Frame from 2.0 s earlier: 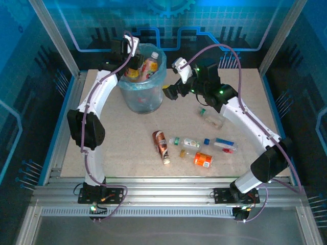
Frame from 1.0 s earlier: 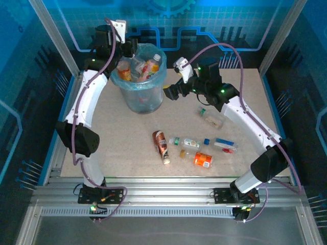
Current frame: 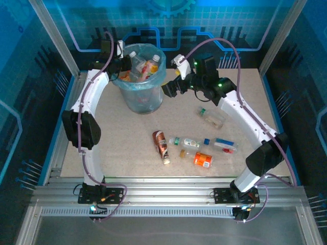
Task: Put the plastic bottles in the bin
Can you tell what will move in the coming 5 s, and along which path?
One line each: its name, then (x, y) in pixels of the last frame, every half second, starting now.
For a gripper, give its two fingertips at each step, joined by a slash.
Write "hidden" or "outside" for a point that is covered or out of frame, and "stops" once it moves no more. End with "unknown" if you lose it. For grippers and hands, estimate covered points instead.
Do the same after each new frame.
brown coffee bottle: (161, 146) (161, 146) (161, 146) (161, 146) (161, 147) (159, 148) (155, 148) (164, 126) (169, 115) (169, 111) (168, 107)
robot's left gripper: (127, 64)/(129, 63) (127, 48)/(135, 48) (167, 83)/(176, 95) (157, 112)/(164, 131) (116, 106)/(136, 120) (105, 102)/(129, 112) (104, 95)/(128, 103) (122, 76)/(140, 81) (156, 90)/(162, 97) (166, 101)/(169, 108) (167, 99)/(170, 105)
robot's right gripper: (163, 86)/(176, 74) (165, 81)/(180, 70) (187, 111)/(201, 104) (164, 145)/(175, 133) (156, 149)/(168, 141) (155, 150)/(165, 143) (150, 150)/(159, 144) (159, 125)/(166, 119) (166, 119)/(173, 111) (165, 119)/(172, 110) (164, 118)/(172, 106)

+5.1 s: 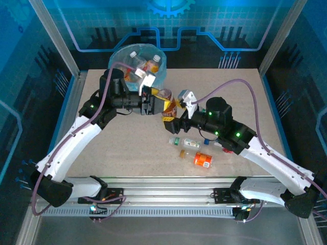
brown coffee bottle: (168, 106) (148, 70) (136, 56) (135, 57) (137, 75) (138, 77) stops
orange-label bottle: (197, 158) (197, 158) (197, 158) (197, 158) (197, 158) (197, 158) (197, 158) (197, 158) (197, 158) (197, 162) (196, 166)
robot's left gripper: (167, 97)/(170, 103) (146, 63)/(155, 67) (127, 46)/(138, 48) (132, 49)/(141, 53) (130, 47)/(144, 57) (134, 54)/(145, 60) (134, 55)/(145, 61) (164, 96)/(170, 115) (166, 116)/(168, 138) (164, 118)/(167, 140) (157, 105)/(166, 123)
robot's right gripper: (163, 117)/(174, 103) (170, 100)/(188, 86) (173, 93)/(192, 81) (169, 94)/(187, 83) (170, 92)/(188, 82) (170, 93)/(188, 84) (178, 94)/(196, 88) (196, 143)/(212, 140) (187, 161)/(203, 154) (190, 166)/(205, 160) (191, 166)/(200, 162)

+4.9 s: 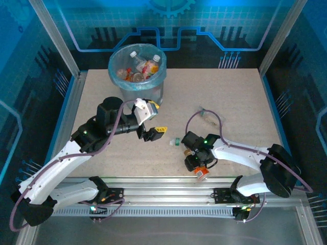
orange-label bottle: (197, 166) (193, 155) (190, 129) (189, 122) (185, 117) (170, 94) (133, 44) (133, 54) (133, 64) (130, 71) (129, 71)
robot's left gripper: (159, 108)/(167, 127) (151, 94)/(164, 109) (166, 96)/(178, 102) (177, 105)/(185, 108) (181, 106)/(185, 107) (159, 81)/(165, 83) (124, 35)/(133, 37) (134, 46)/(140, 50) (130, 45)/(141, 51) (133, 56)/(135, 56) (123, 60)/(127, 60)
robot's right gripper: (191, 166)/(201, 161) (188, 162)/(196, 157) (186, 131)/(194, 126) (183, 123)/(191, 117) (182, 122)/(190, 116) (180, 114)/(197, 102) (176, 108)/(194, 96) (177, 108)/(196, 97) (180, 106)/(198, 96) (179, 107)/(198, 98) (178, 108)/(196, 99)

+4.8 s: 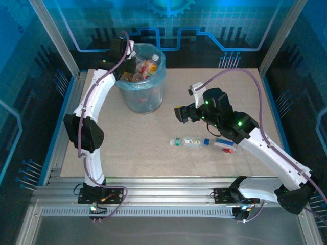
clear bottle with green and white label: (186, 142) (186, 142) (186, 142) (186, 142) (186, 142) (184, 139) (178, 127) (173, 116) (174, 116) (175, 115) (167, 99)
robot's left gripper: (127, 63)/(129, 63) (122, 53)/(131, 53) (156, 73)/(167, 88) (168, 114)/(169, 136) (161, 121)/(161, 144) (148, 109)/(155, 126) (137, 80)/(149, 83) (162, 96)/(170, 96) (168, 101)/(175, 102) (171, 101)/(174, 102) (159, 85)/(164, 85)
robot's right gripper: (178, 108)/(197, 99) (184, 105)/(203, 99) (204, 119)/(223, 120) (187, 147)/(198, 132) (187, 151)/(190, 136) (187, 148)/(189, 139) (177, 133)/(180, 124) (172, 125)/(175, 116) (173, 125)/(177, 116) (173, 125)/(178, 116) (174, 121)/(184, 107)

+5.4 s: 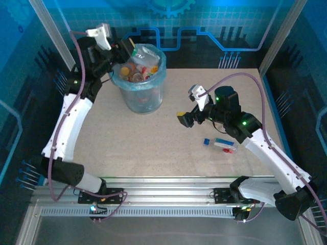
clear bottle with green and white label: (143, 55) (134, 56) hidden hidden hidden (135, 62) stops
blue-capped bottle: (222, 145) (222, 145) (222, 145) (222, 145) (222, 145) (222, 145) (222, 145) (222, 145) (222, 145) (222, 145) (213, 144)
robot's left gripper: (125, 44)/(131, 41) (123, 39)/(132, 39) (144, 43)/(154, 51) (142, 49)/(152, 56) (128, 58)/(138, 60) (129, 58)/(140, 60) (130, 59)/(142, 60) (129, 57)/(144, 57) (153, 71)/(167, 87) (176, 106)/(180, 128) (170, 109)/(177, 129)
robot's right gripper: (178, 113)/(192, 97) (180, 114)/(194, 98) (177, 119)/(189, 103) (175, 121)/(187, 104) (173, 123)/(185, 106) (173, 123)/(185, 107) (172, 123)/(184, 107) (176, 119)/(190, 103) (230, 103)/(247, 113) (226, 133)/(242, 144) (209, 143)/(225, 152)

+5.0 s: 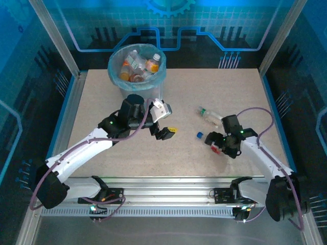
blue-capped bottle: (213, 144) (205, 141) (205, 142) (206, 142) (206, 140) (202, 128) (192, 121) (190, 121) (188, 120) (183, 114) (178, 107)
robot's left gripper: (169, 110)/(177, 129) (166, 105)/(175, 123) (163, 102)/(173, 120) (160, 101)/(172, 119) (136, 89)/(151, 93) (148, 92)/(158, 93) (176, 104)/(183, 106) (186, 105)/(189, 107) (185, 104)/(188, 106) (185, 102)/(187, 104) (153, 75)/(156, 75)
robot's right gripper: (209, 143)/(225, 152) (194, 143)/(212, 146) (197, 140)/(215, 140) (197, 145)/(212, 143) (201, 148)/(210, 147) (197, 137)/(206, 135) (188, 134)/(194, 130) (184, 138)/(189, 133) (185, 134)/(191, 129) (183, 133)/(191, 127) (189, 127)/(205, 120)

